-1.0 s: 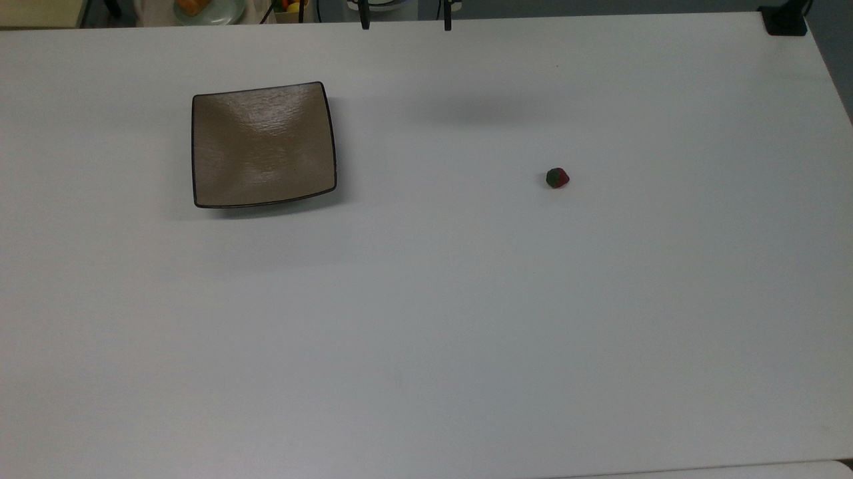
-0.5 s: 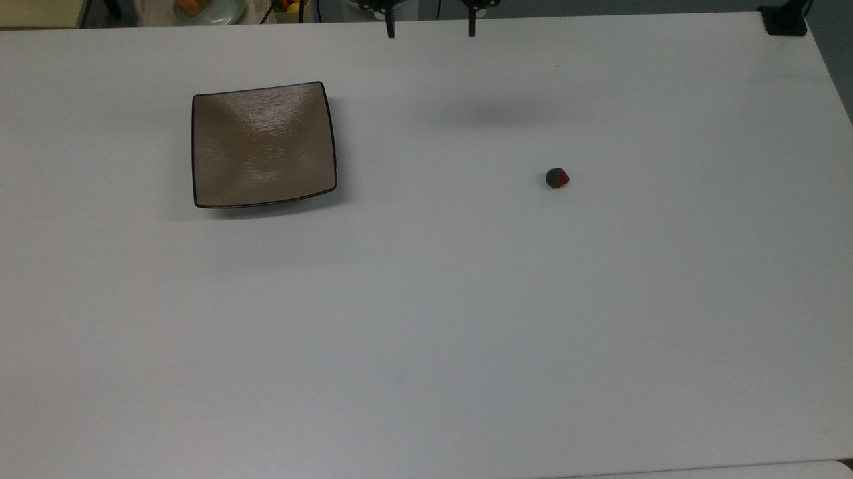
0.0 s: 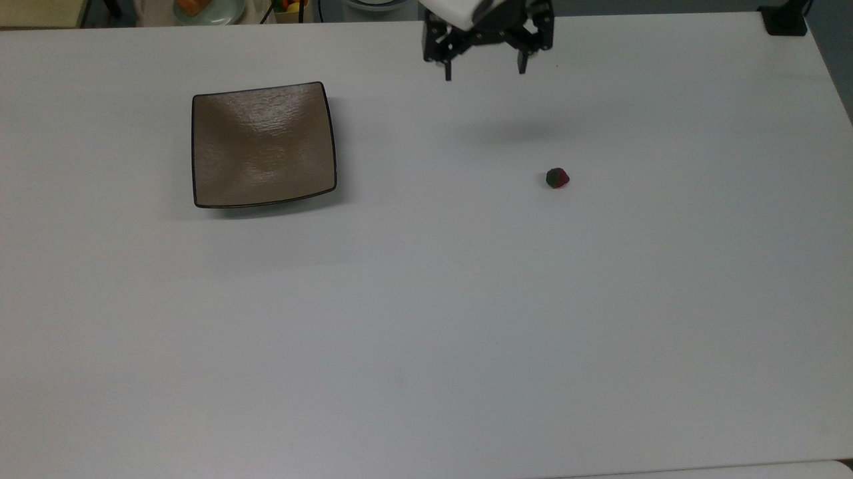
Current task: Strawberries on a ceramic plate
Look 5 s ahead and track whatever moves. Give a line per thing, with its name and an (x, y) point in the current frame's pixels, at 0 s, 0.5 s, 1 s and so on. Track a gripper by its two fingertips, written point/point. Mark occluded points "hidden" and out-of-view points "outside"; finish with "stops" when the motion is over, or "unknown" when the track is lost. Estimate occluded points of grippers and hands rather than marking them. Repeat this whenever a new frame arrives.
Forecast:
red strawberry: (557, 177) (557, 177) (557, 177) (557, 177) (557, 177) (557, 177) (557, 177) (557, 176) (548, 155) (499, 87) (402, 29)
gripper: (453, 80)/(518, 74) (498, 129)/(558, 118) (523, 159)/(579, 146) (530, 179)/(582, 165) (531, 184)/(579, 170) (536, 185)/(571, 174) (542, 190)/(569, 181) (546, 189)/(565, 183) (534, 164)/(556, 158) (484, 92)/(509, 87) (390, 41)/(417, 35)

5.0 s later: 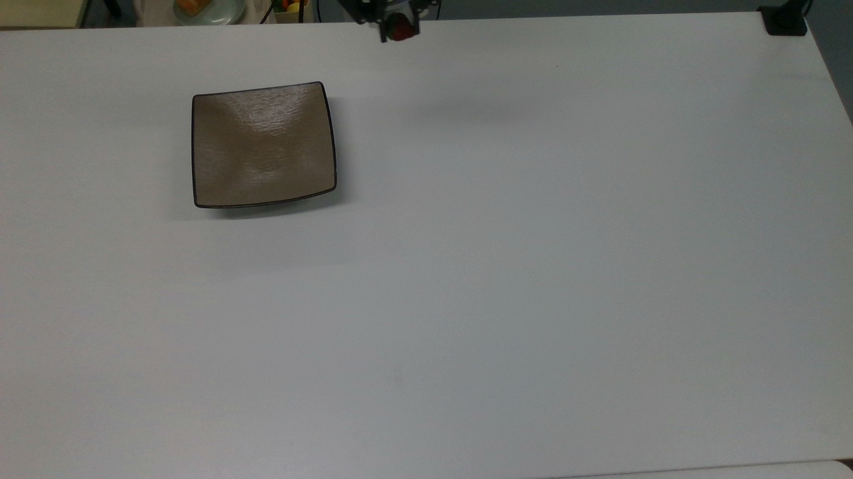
red strawberry: (399, 27) (323, 28) (296, 61) (272, 104) (265, 132) (270, 153) (279, 160) stops
gripper: (387, 41)/(414, 34) (306, 41)/(333, 35) (286, 75)/(313, 69) (262, 117)/(287, 111) (255, 145)/(279, 139) (261, 165)/(283, 160) (245, 166)/(298, 153) (230, 117)/(293, 108) (220, 25)/(291, 19) (289, 16)/(362, 12) (336, 26)/(409, 19)

